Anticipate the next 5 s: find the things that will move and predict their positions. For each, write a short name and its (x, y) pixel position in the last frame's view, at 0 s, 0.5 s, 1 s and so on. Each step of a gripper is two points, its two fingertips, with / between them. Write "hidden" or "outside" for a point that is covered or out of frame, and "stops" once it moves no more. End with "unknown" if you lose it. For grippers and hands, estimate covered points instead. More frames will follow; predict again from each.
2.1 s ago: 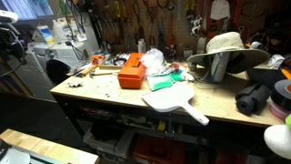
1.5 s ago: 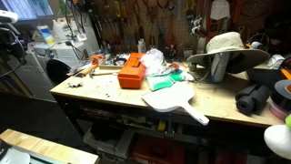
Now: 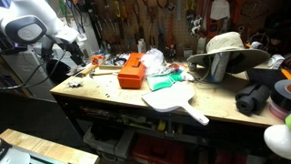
gripper: (84, 66)/(82, 56) (97, 69)/(97, 59) (102, 69)/(103, 59) (111, 75)/(115, 66) (113, 78)/(117, 70) (115, 78)/(119, 72) (118, 77)/(121, 72) (118, 77)/(121, 72) (119, 77)/(121, 74) (120, 77)/(121, 75) (120, 77)/(120, 76)

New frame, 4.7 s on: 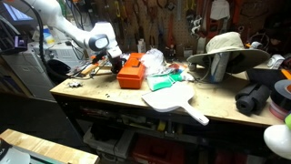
white pen with black cap: (117, 75) (117, 75) (115, 76) (112, 77) (107, 80) (105, 81) (105, 82) (102, 82) (98, 82) stops
gripper: (120, 77)/(121, 75) (120, 77)/(120, 76) (116, 77)/(117, 76) (112, 78)/(112, 77) (106, 81)/(107, 81) (104, 82)/(104, 81) (104, 82)/(104, 82) (102, 83)/(101, 82) (97, 83)/(96, 83) stops

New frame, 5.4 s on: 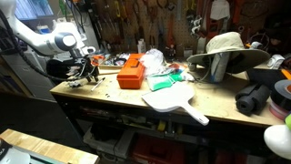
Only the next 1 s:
gripper: (98, 81)/(91, 82) (94, 71)/(83, 71) (88, 60)/(79, 60)

